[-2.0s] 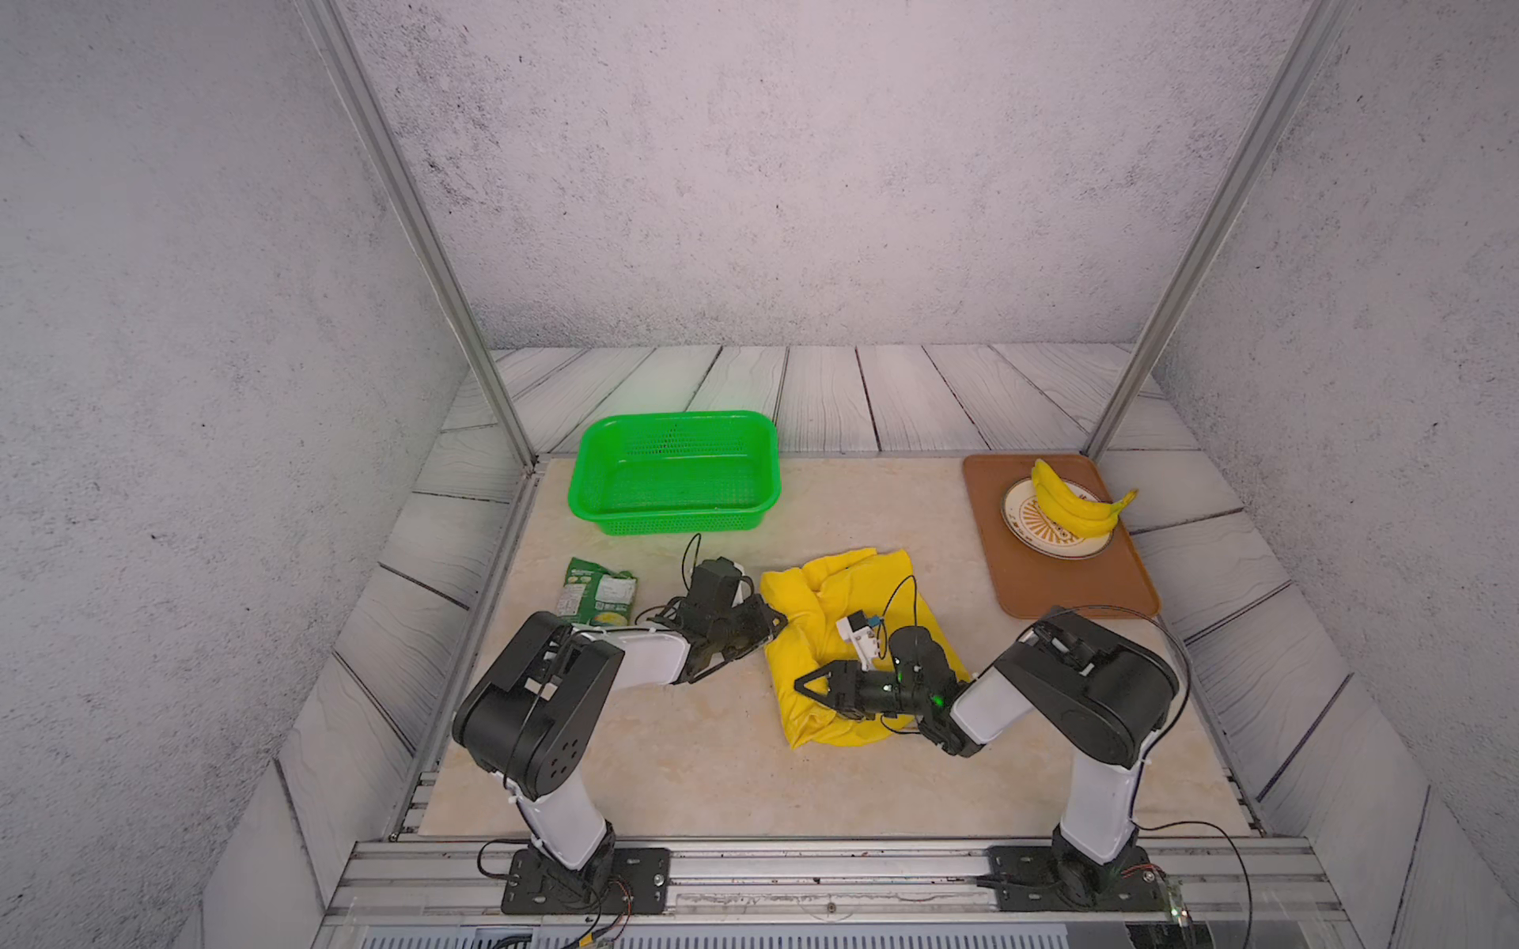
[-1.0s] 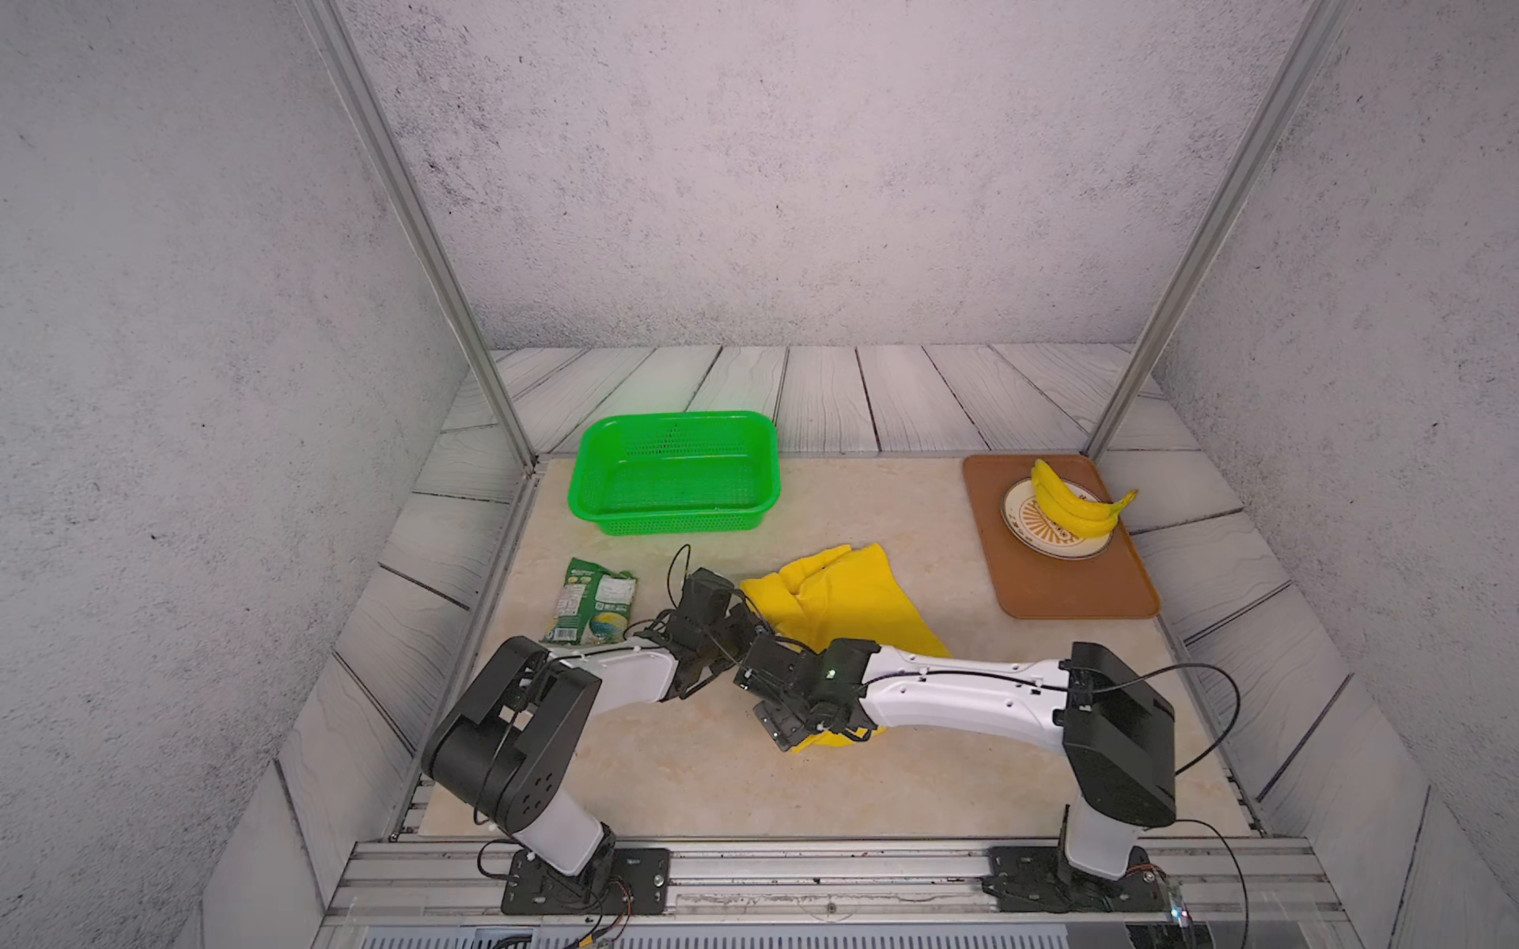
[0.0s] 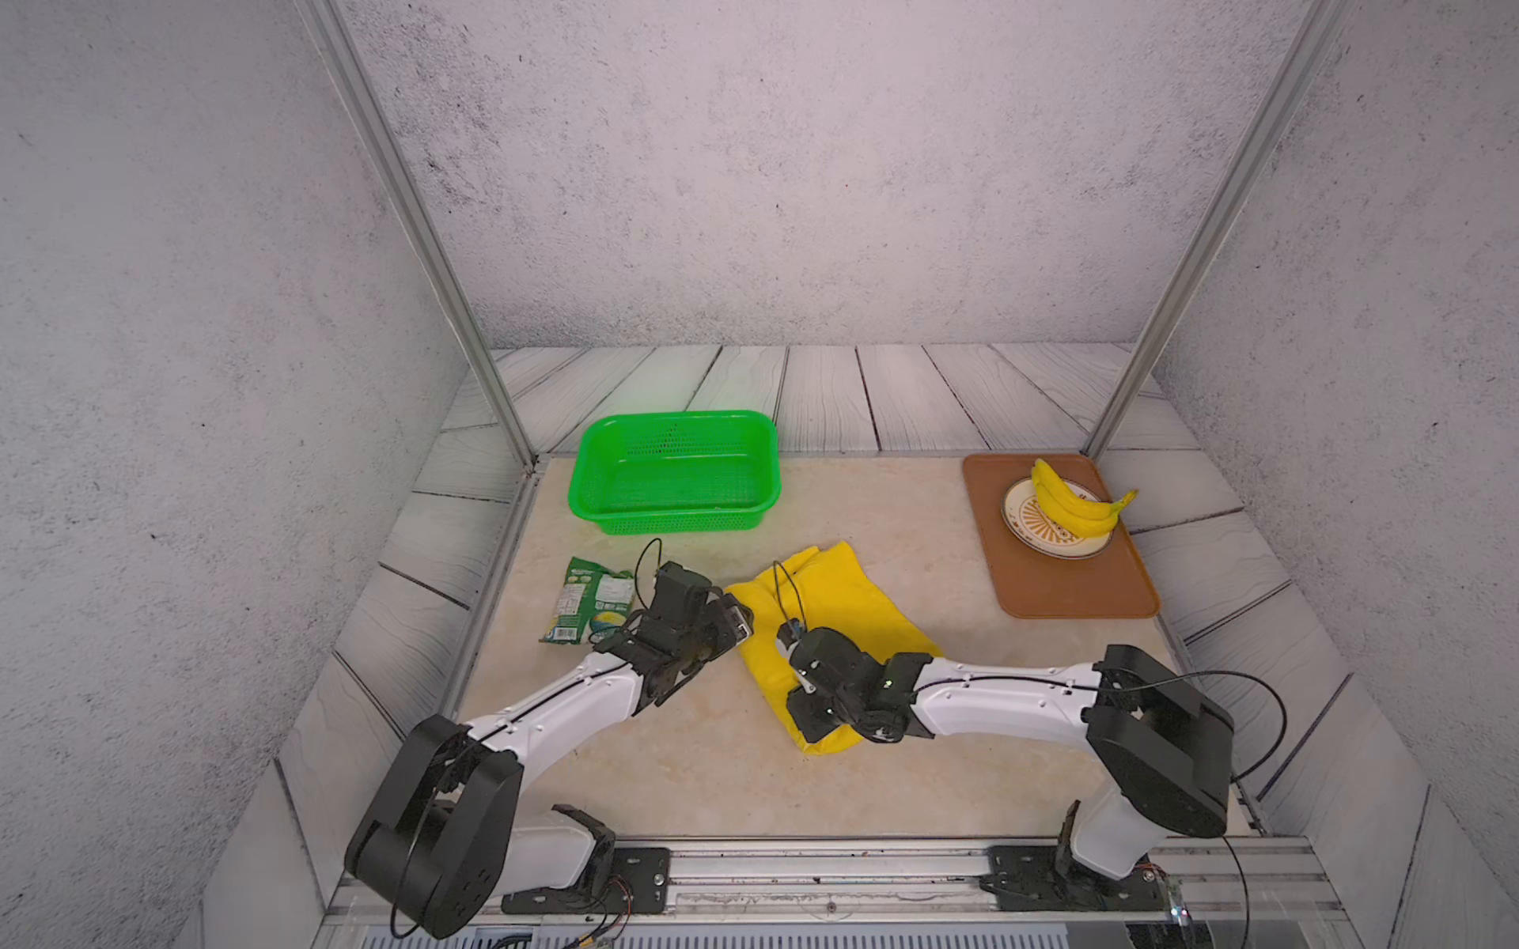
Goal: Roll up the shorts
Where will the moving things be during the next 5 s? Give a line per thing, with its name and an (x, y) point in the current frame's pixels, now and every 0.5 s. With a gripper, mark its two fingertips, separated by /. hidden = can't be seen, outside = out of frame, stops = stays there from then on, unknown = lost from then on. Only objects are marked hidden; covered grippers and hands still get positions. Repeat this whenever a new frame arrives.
robot's left gripper: (717, 637)/(751, 614) (724, 646)/(763, 623) (766, 631)/(769, 629) (764, 631)/(766, 629) (763, 633)/(765, 631) (761, 634)/(764, 632) (718, 625)/(751, 599) (727, 651)/(768, 626) (767, 629)/(769, 628) stops
robot's right gripper: (788, 708)/(802, 699) (797, 696)/(806, 698) (795, 694)/(814, 698) (820, 683)/(876, 662) (773, 710)/(820, 663) (789, 695)/(806, 675) (783, 708)/(799, 695) (798, 693)/(810, 693) (805, 692)/(827, 693) (850, 701)/(891, 687) (778, 709)/(821, 666)

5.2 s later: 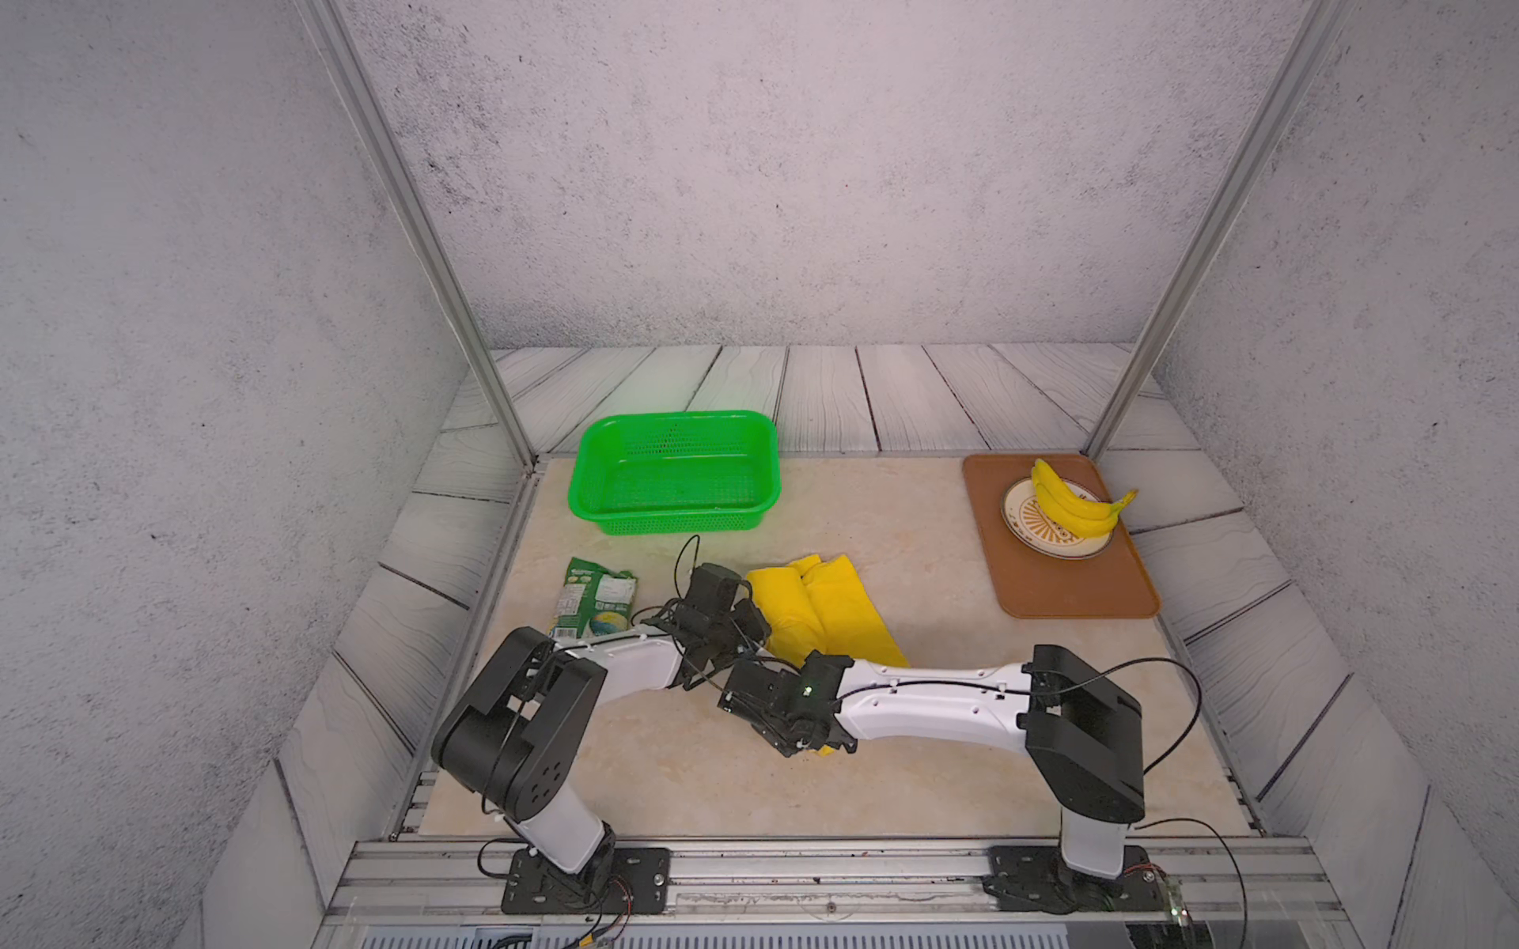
robot's left gripper: (765, 631)/(767, 629) (744, 638)/(769, 617) (718, 628)/(753, 603) (755, 625)/(771, 614) (761, 621)/(764, 619) (758, 626)/(761, 623) (733, 634)/(759, 611) (722, 630)/(758, 606) (760, 641)/(800, 622) (784, 635)/(821, 622) (784, 635)/(820, 622)
robot's right gripper: (780, 715)/(818, 671) (794, 699)/(809, 682) (793, 702)/(810, 694) (790, 703)/(809, 698) (807, 691)/(852, 670) (772, 713)/(815, 675) (784, 697)/(806, 679) (807, 679)/(826, 676) (830, 677)/(848, 678) (840, 675)/(875, 677) (833, 650)/(874, 656)

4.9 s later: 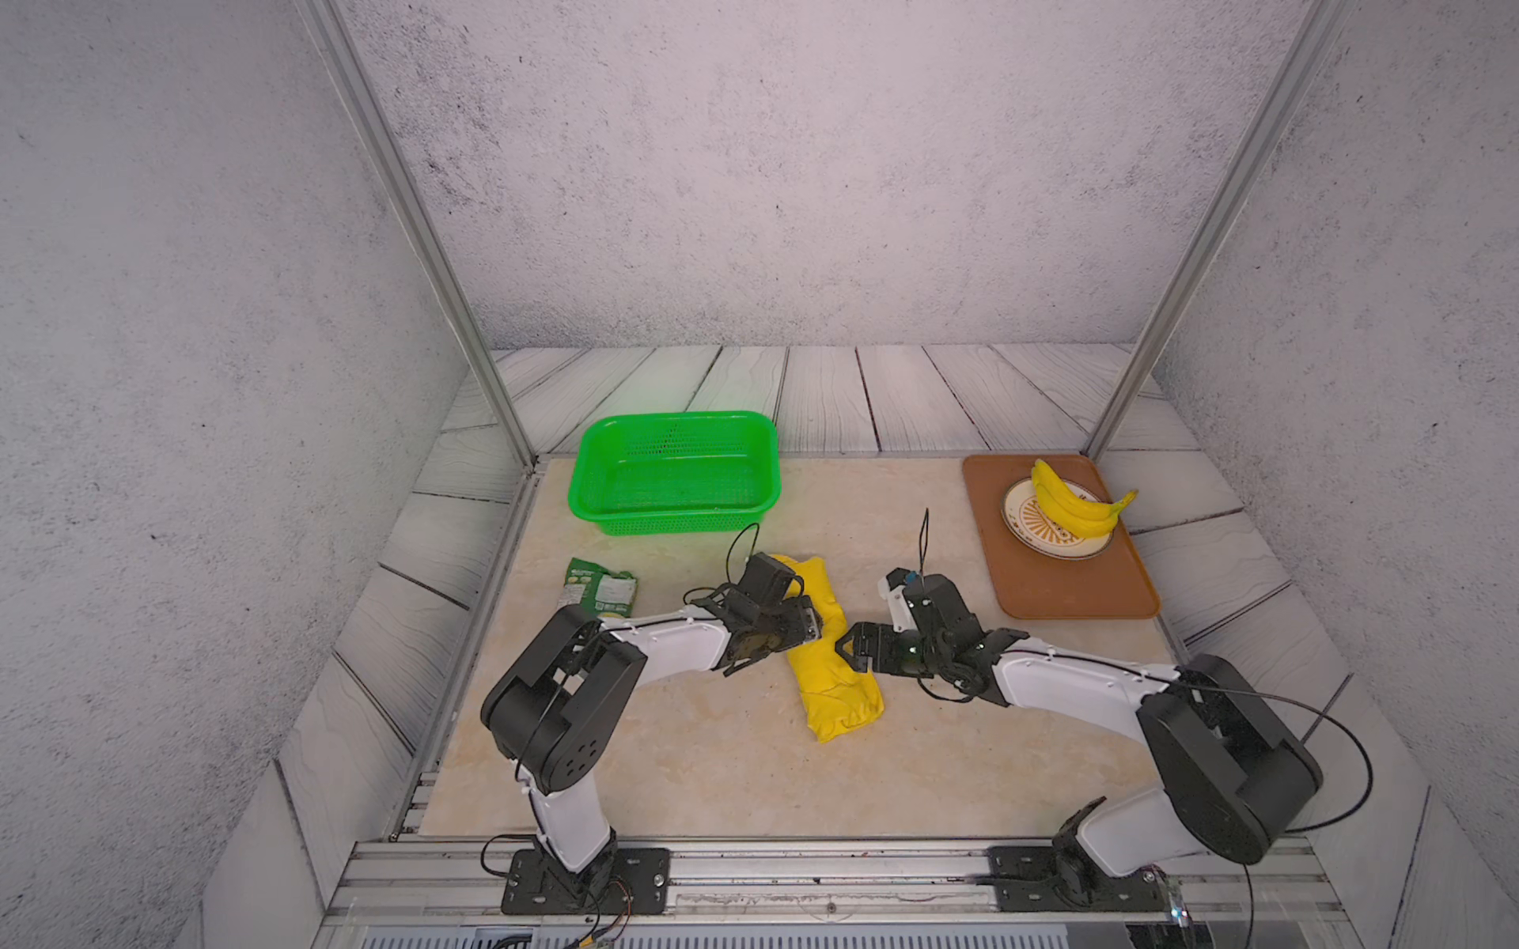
yellow shorts: (826, 645) (826, 645) (814, 641) (813, 638) (807, 626) (794, 589) (751, 499) (695, 410) (667, 472) (665, 489) (663, 490)
robot's left gripper: (784, 635)/(821, 622) (783, 635)/(818, 623) (748, 628)/(789, 611) (731, 633)/(772, 611) (775, 620)/(803, 604) (801, 592)/(805, 588) (721, 448)/(725, 443) (679, 397)/(681, 391) (655, 467)/(658, 461) (639, 506)/(651, 461) (601, 524)/(612, 480)
robot's right gripper: (836, 647)/(877, 652) (815, 649)/(835, 657) (816, 651)/(821, 654) (816, 643)/(820, 645) (811, 638)/(813, 640) (814, 626)/(822, 630) (847, 628)/(863, 626) (870, 645)/(889, 644) (869, 641)/(889, 641) (879, 628)/(899, 626) (880, 617)/(904, 617)

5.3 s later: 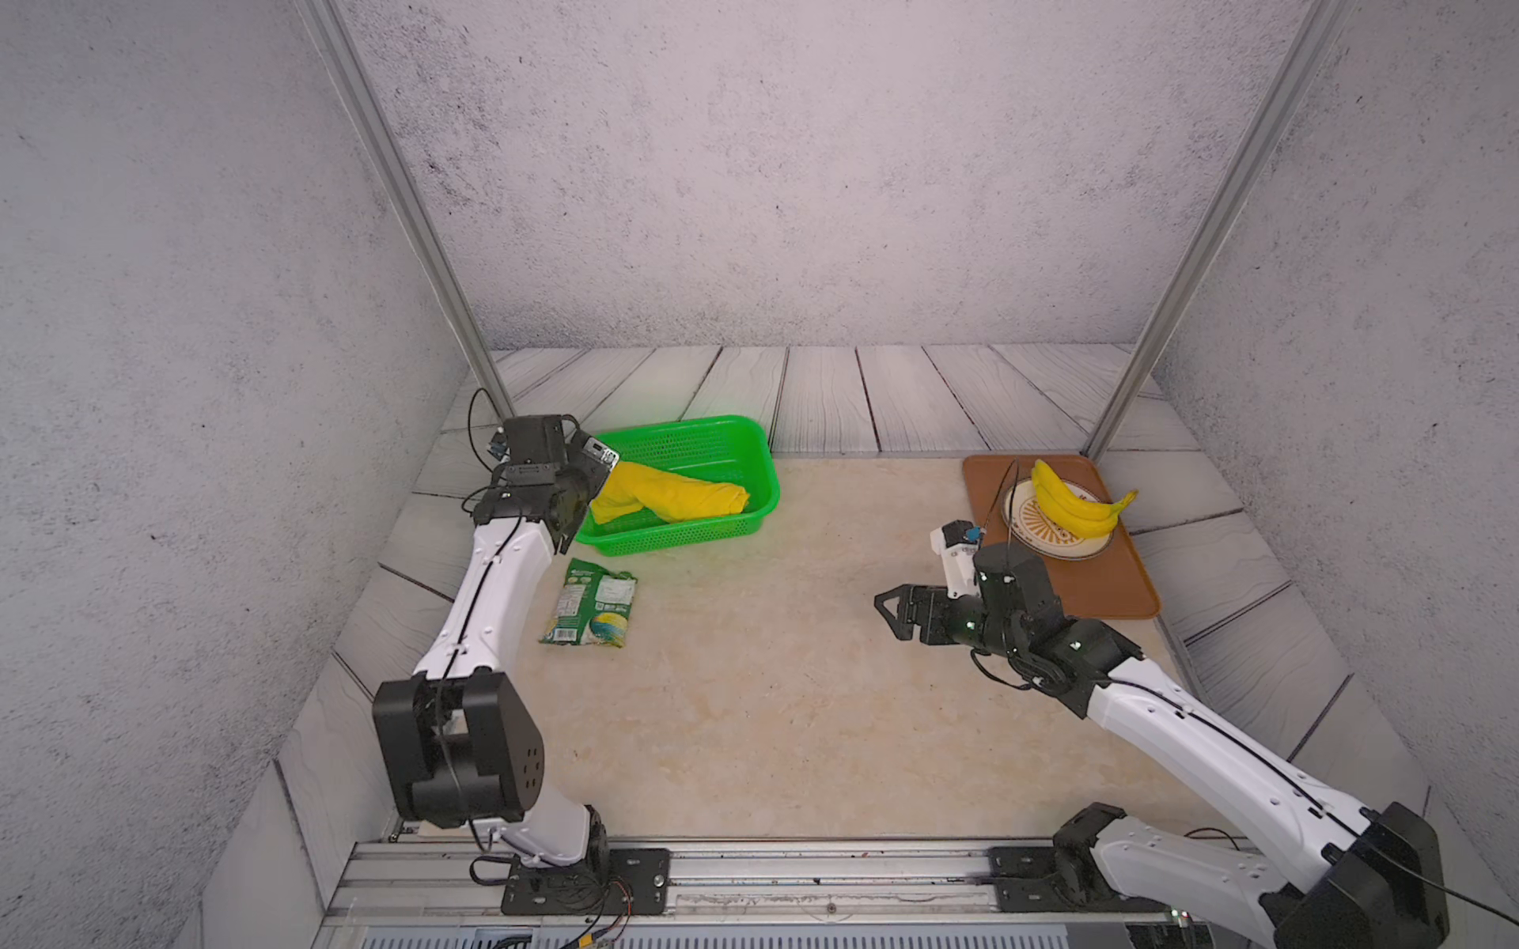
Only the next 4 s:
robot's left gripper: (577, 501)/(607, 451) (545, 574)/(605, 547) (547, 597)/(607, 580) (567, 589)/(626, 579) stops
robot's right gripper: (876, 598)/(923, 600) (967, 558)/(1035, 565) (1018, 595)/(1085, 605) (1004, 579)/(1067, 588) stops

